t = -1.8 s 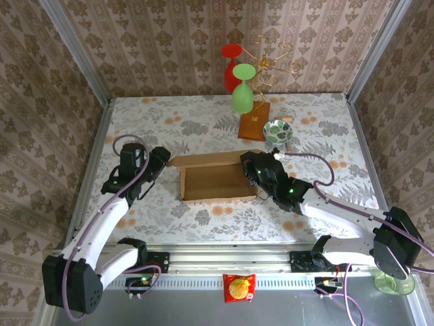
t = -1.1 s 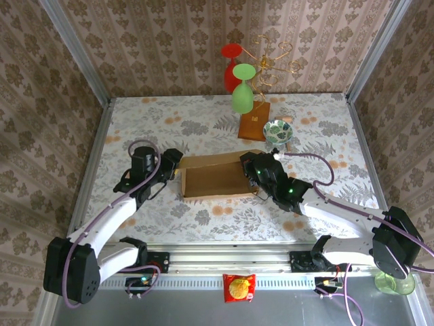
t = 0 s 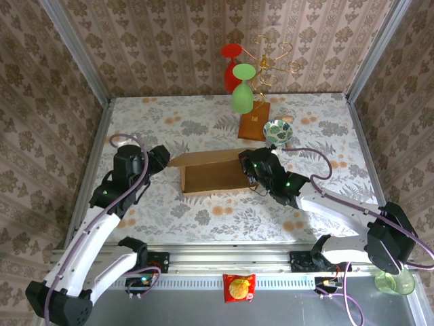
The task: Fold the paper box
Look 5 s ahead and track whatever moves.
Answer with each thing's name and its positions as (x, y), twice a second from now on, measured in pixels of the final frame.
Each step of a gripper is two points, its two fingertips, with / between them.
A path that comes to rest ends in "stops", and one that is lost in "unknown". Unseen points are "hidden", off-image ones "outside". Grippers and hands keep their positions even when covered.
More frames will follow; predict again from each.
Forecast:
robot's left gripper: (155, 156)/(165, 150) (161, 162)/(176, 164) (177, 172)/(182, 163) (184, 167)/(186, 160) (183, 159)/(183, 159) (182, 158)/(182, 158) (181, 158)/(181, 158) (180, 158)/(180, 157) (181, 158)/(181, 157) (180, 159)/(180, 159) (181, 167)/(181, 166)
robot's right gripper: (242, 154)/(242, 154) (240, 153)/(241, 153) (240, 153)/(240, 153) (240, 153)/(240, 153) (239, 152)/(240, 154) (280, 134)/(284, 149) (264, 149)/(264, 150) (249, 153)/(249, 154) (246, 154)/(246, 154) (251, 156)/(251, 156) (261, 159)/(263, 162)

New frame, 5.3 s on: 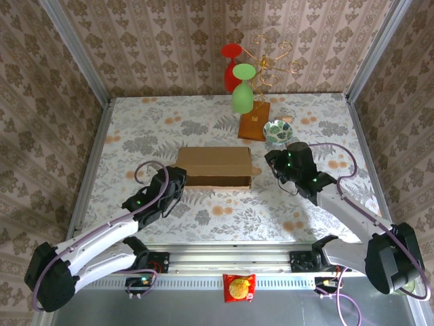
brown cardboard box: (214, 169) (213, 173) (212, 175) (212, 175) (212, 175) (212, 176) (211, 176) (207, 172) (205, 170) (204, 169) (208, 168)
robot's left gripper: (183, 170)/(183, 170) (183, 191)/(184, 189) (179, 200)/(183, 193) (171, 194)/(180, 187) (155, 174)/(167, 168) (173, 170)/(182, 167) (176, 171)/(180, 170) (172, 170)/(174, 169) (171, 168)/(172, 168) (166, 172)/(170, 168) (146, 165)/(157, 153)
robot's right gripper: (266, 156)/(269, 161) (263, 165)/(269, 172) (255, 172)/(265, 180) (247, 166)/(261, 174) (249, 168)/(262, 177) (245, 168)/(258, 176) (244, 168)/(256, 176) (240, 167)/(251, 175) (229, 164)/(238, 171) (224, 163)/(228, 169) (232, 162)/(234, 171)

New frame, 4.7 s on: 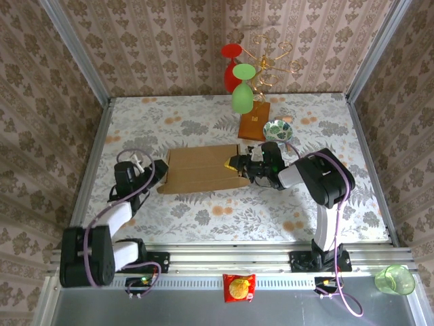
brown cardboard box: (203, 169) (212, 168) (220, 167) (228, 169) (234, 171) (235, 171) (234, 172) (233, 175) (232, 178) (231, 190) (231, 189)
robot's left gripper: (159, 170)/(166, 163) (150, 172)/(158, 157) (161, 175)/(163, 159) (188, 152)/(202, 165) (216, 159)/(218, 184) (220, 160)/(219, 186) (224, 160)/(223, 179) (224, 165)/(223, 181) (216, 170)/(216, 187) (210, 174)/(210, 191) (210, 186)/(210, 204)
robot's right gripper: (226, 165)/(229, 172) (237, 160)/(238, 170) (244, 165)/(245, 176) (252, 165)/(253, 176) (256, 166)/(258, 177) (257, 166)/(259, 177) (259, 165)/(261, 176) (260, 161)/(263, 177) (272, 148)/(274, 166) (288, 148)/(294, 155) (278, 172)/(285, 176)

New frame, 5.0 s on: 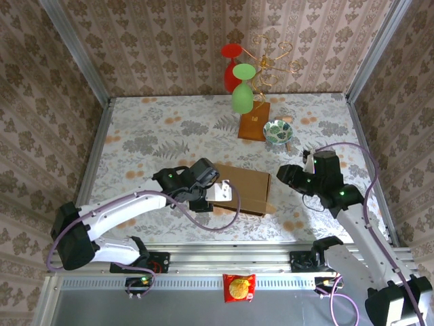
brown cardboard box: (231, 189) (231, 191) (232, 191) (232, 190) (231, 189) (231, 188) (228, 185) (223, 181) (221, 176) (223, 164) (228, 155)
robot's left gripper: (210, 186)/(210, 204) (208, 196)/(213, 214) (214, 201)/(220, 219) (201, 174)/(214, 185) (185, 176)/(196, 176) (193, 180)/(199, 180) (192, 177)/(192, 177) (188, 177)/(188, 177) (181, 175)/(186, 174) (176, 154)/(191, 165) (149, 155)/(160, 149)
robot's right gripper: (277, 172)/(285, 177) (267, 184)/(278, 194) (263, 186)/(274, 197) (261, 186)/(271, 196) (259, 183)/(269, 190) (260, 182)/(269, 189) (261, 178)/(272, 188) (252, 175)/(260, 186) (247, 174)/(250, 182) (251, 167)/(251, 177) (261, 161)/(261, 171)

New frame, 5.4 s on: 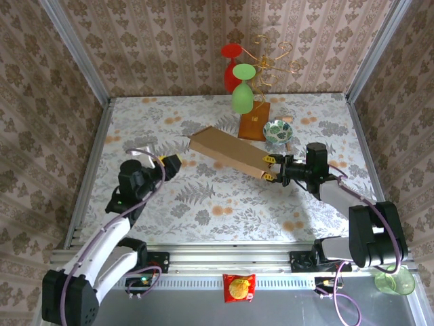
brown cardboard box: (231, 153) (231, 153) (231, 153) (232, 152) (231, 152) (229, 152) (228, 153) (226, 154) (222, 154) (205, 163) (199, 164)
robot's left gripper: (166, 157)/(178, 155) (179, 158)/(185, 152) (180, 157)/(189, 142) (189, 160)/(200, 139) (199, 154)/(207, 134) (201, 153)/(207, 136) (203, 155)/(208, 140) (202, 153)/(206, 142) (198, 155)/(202, 145) (182, 160)/(186, 151) (172, 160)/(177, 151)
robot's right gripper: (263, 160)/(262, 171) (265, 161)/(263, 172) (263, 164)/(261, 175) (260, 163)/(258, 173) (257, 162)/(255, 173) (256, 164)/(254, 174) (254, 162)/(253, 172) (253, 163)/(251, 173) (251, 157)/(249, 175) (259, 144)/(266, 159) (242, 182)/(256, 179)

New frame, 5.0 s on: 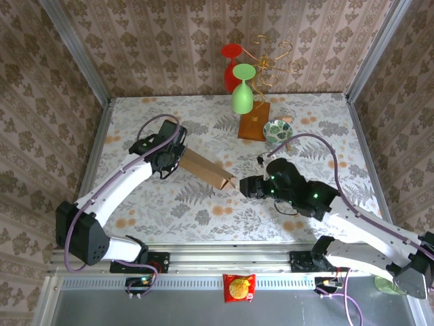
brown cardboard box: (199, 164) (194, 166) (195, 168) (197, 169) (198, 166) (199, 161) (202, 154) (207, 162) (211, 168) (210, 171) (210, 173)
robot's left gripper: (172, 160)/(177, 151) (168, 162)/(173, 153) (167, 161)/(172, 152) (169, 161)/(173, 153) (169, 161)/(175, 150) (164, 149)/(174, 130) (148, 130)/(166, 127) (153, 124)/(171, 125) (162, 130)/(179, 139) (170, 131)/(180, 140) (168, 131)/(177, 137)
robot's right gripper: (242, 182)/(256, 180) (230, 183)/(245, 185) (212, 179)/(227, 173) (213, 172)/(227, 165) (214, 170)/(223, 165) (220, 163)/(226, 160) (226, 161)/(228, 160) (236, 168)/(237, 168) (242, 174)/(242, 173) stops

